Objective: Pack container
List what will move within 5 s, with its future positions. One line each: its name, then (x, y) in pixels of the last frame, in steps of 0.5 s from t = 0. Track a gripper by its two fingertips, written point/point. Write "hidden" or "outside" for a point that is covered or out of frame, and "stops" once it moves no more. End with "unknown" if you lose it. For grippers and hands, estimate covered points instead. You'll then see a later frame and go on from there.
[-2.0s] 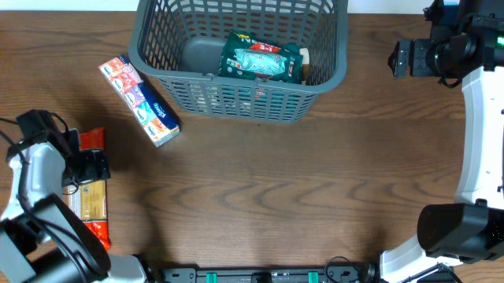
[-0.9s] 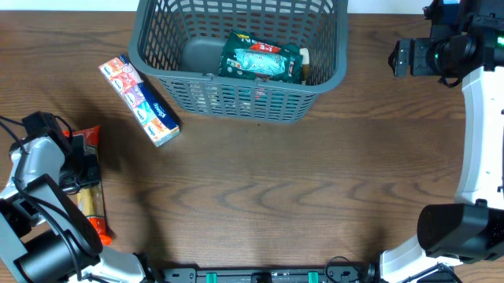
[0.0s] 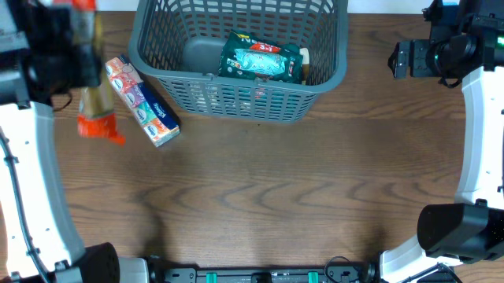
orange-ended spaghetti packet: (90, 68) (209, 20) (260, 20) (252, 44) (249, 39) stops
small teal packet: (261, 61) (261, 61) (265, 62) (274, 63) (279, 64) stops
left gripper: (101, 66)/(76, 68) (219, 33)/(198, 14) (251, 32)/(252, 14) (214, 51)/(206, 39) (131, 41)/(93, 50) (121, 43)/(83, 63) (127, 54)/(95, 75) (136, 68)/(107, 88) (150, 83)/(121, 103) (150, 86)/(124, 105) (148, 88)/(128, 102)
right gripper: (388, 64)/(424, 13) (387, 67)/(422, 15) (387, 70)/(422, 19) (387, 72)/(421, 21) (387, 73)/(421, 22) (386, 74)/(421, 23) stops

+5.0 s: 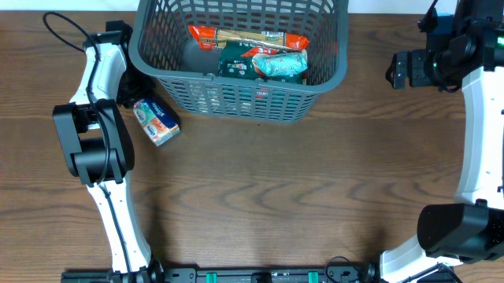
Kleenex tissue multipack: (141, 100) (117, 87) (92, 74) hidden hidden hidden (249, 31) stops
left gripper: (148, 88)/(128, 102) (125, 73)/(102, 89) (102, 58)/(77, 75) (164, 43)/(143, 39) (217, 33)/(200, 10) (233, 41)/(225, 13) (249, 49)/(250, 16) (174, 61)/(134, 52) (156, 101)/(96, 101) (165, 156)/(98, 156) (150, 164)/(79, 164)
right gripper: (386, 76)/(418, 24) (386, 77)/(418, 25) (386, 78)/(417, 25) (386, 78)/(417, 25) (386, 78)/(417, 25) (386, 76)/(418, 24) (387, 75)/(418, 24) (409, 40)/(423, 6) (417, 62)/(421, 27) (419, 112)/(414, 68) (369, 153)/(425, 146)

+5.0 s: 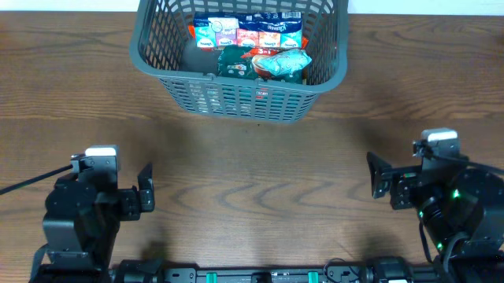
left gripper: (150, 164)/(79, 164) (154, 168)/(83, 168) (154, 169)/(85, 169) (154, 169)/(85, 169) (154, 169)/(85, 169) (154, 169)/(85, 169) (154, 169)/(85, 169) (154, 169)/(85, 169) (154, 169)/(85, 169) (155, 161)/(88, 161) (162, 148)/(102, 150)
right gripper: (369, 153)/(425, 146) (365, 161)/(417, 153) (364, 172)/(415, 162) (365, 182)/(423, 176) (352, 165)/(412, 155) (343, 160)/(398, 153) (343, 157)/(398, 153) stops

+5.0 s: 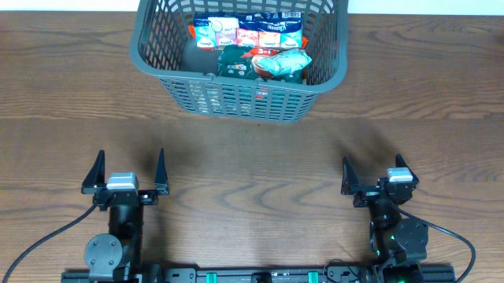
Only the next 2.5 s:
left gripper: (162, 148)/(102, 150) (172, 156)/(119, 156) (179, 158)/(126, 156) stops

